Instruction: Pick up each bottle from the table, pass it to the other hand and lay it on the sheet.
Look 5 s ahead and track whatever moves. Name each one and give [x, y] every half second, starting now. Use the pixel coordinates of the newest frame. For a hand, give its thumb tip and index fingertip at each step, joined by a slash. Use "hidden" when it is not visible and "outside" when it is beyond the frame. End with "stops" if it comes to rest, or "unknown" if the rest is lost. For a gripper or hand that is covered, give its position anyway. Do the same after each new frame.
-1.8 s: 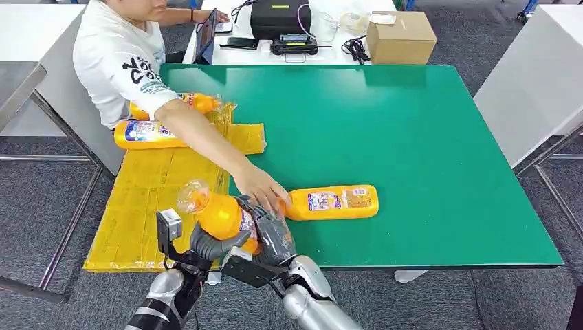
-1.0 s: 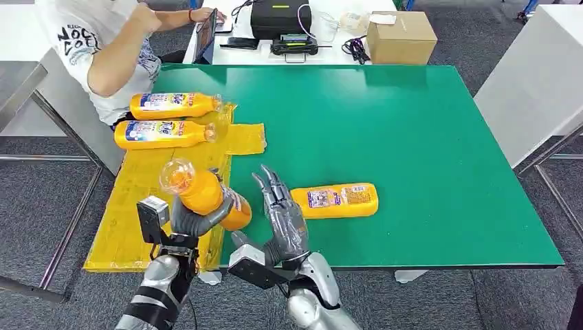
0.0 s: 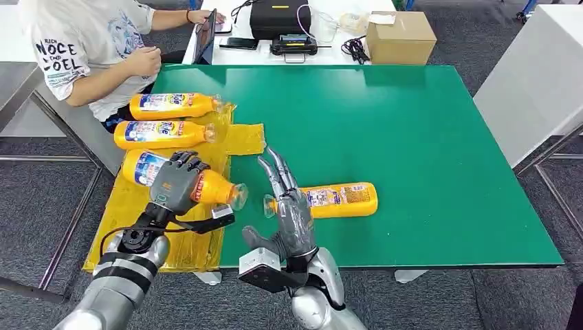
orange detergent bottle: [182, 179] [175, 197] [173, 196] [174, 196] [176, 196] [176, 196] [174, 195] [162, 178] [152, 163] stops
orange detergent bottle: [324, 201] [324, 201] [324, 201] [324, 201] [324, 201] [324, 201] [324, 201] [323, 200] [322, 198] [322, 191] [321, 186]
left robot hand: [199, 192]/[207, 164] [189, 206]/[197, 182] [186, 205]/[195, 180] [191, 203]/[197, 173] [193, 199]/[190, 164] [165, 186]/[143, 153] [131, 185]/[102, 153] [152, 185]/[127, 151] [171, 184]/[149, 148] [180, 184]/[160, 148] [187, 185]/[169, 150]
right robot hand: [246, 230]/[259, 158] [245, 232]/[255, 160] [245, 234]/[254, 163] [238, 231]/[255, 163] [238, 225]/[263, 160] [275, 212]/[295, 158] [303, 213]/[315, 170] [315, 207]/[328, 171] [324, 202]/[338, 171] [331, 200]/[343, 170] [332, 200]/[344, 175]
human hand on the left: [155, 46]/[159, 54] [154, 44]/[159, 54] [153, 45]/[159, 54] [155, 48]/[160, 57] [156, 50]/[160, 58] [149, 65]/[151, 75] [147, 164]/[141, 178] [136, 146]/[137, 158] [131, 102]/[138, 113] [151, 43]/[158, 53] [172, 43]/[175, 53]

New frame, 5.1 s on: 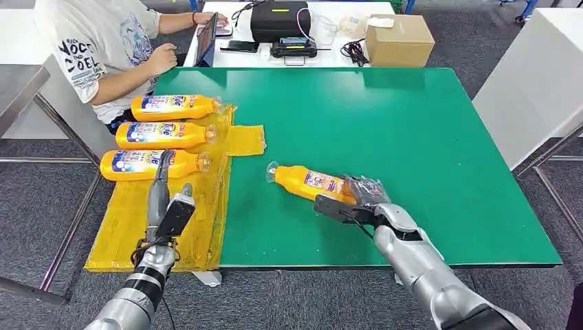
orange detergent bottle: [321, 186] [307, 167] [362, 150] [323, 170] [271, 197] [252, 207] [235, 215] [228, 216] [226, 217] [213, 202] [201, 188]
left robot hand: [189, 185]/[170, 150] [197, 194]/[185, 162] [220, 201]/[200, 161] [245, 220]/[230, 164] [250, 228]/[239, 171] [252, 229]/[241, 178] [253, 229]/[242, 184] [244, 225]/[242, 189] [242, 223]/[238, 193] [234, 208]/[221, 177] [211, 206]/[215, 164]
right robot hand: [332, 201]/[344, 176] [325, 206]/[340, 167] [357, 198]/[391, 163] [330, 217]/[356, 178] [281, 240]/[299, 201] [266, 247]/[281, 208] [251, 253]/[265, 214] [244, 255]/[259, 213] [241, 256]/[255, 210] [238, 241]/[261, 189] [273, 222]/[290, 157]
human hand on the right: [217, 25]/[228, 21] [217, 21]/[229, 18] [217, 22]/[228, 18] [217, 22]/[228, 18] [217, 22]/[228, 18] [210, 23]/[229, 18] [204, 24]/[230, 17] [205, 24]/[230, 17] [206, 24]/[229, 19] [215, 22]/[232, 14] [218, 21]/[235, 15]

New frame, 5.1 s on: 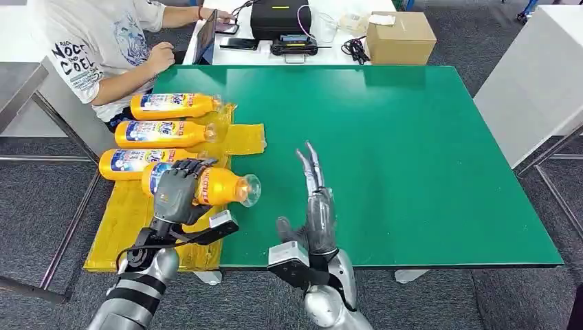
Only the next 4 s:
orange detergent bottle: [199, 185] [187, 190] [177, 194] [171, 198] [162, 198] stops
left robot hand: [206, 206]/[215, 161] [197, 204]/[206, 167] [188, 204]/[198, 174] [180, 206]/[190, 179] [174, 204]/[179, 176] [176, 200]/[179, 170] [182, 199]/[179, 166] [155, 182]/[150, 144] [117, 187]/[72, 147]
right robot hand: [281, 219]/[297, 150] [317, 219]/[341, 146] [345, 218]/[373, 142] [339, 212]/[358, 142] [330, 209]/[346, 143] [324, 206]/[338, 146] [316, 202]/[329, 146] [307, 206]/[320, 152] [307, 215]/[336, 163]
human hand on the left: [169, 43]/[173, 52] [160, 40]/[165, 50] [145, 44]/[151, 55] [125, 65]/[129, 74] [130, 68]/[133, 78] [130, 69]/[134, 78] [150, 73]/[154, 81] [128, 112]/[130, 121] [209, 161]/[221, 178]
human hand on the right: [218, 21]/[235, 16] [217, 22]/[235, 15] [215, 23]/[235, 14] [212, 26]/[231, 14] [206, 28]/[223, 15] [202, 27]/[213, 16] [186, 39]/[192, 23] [162, 11]/[171, 9] [203, 76]/[224, 84]

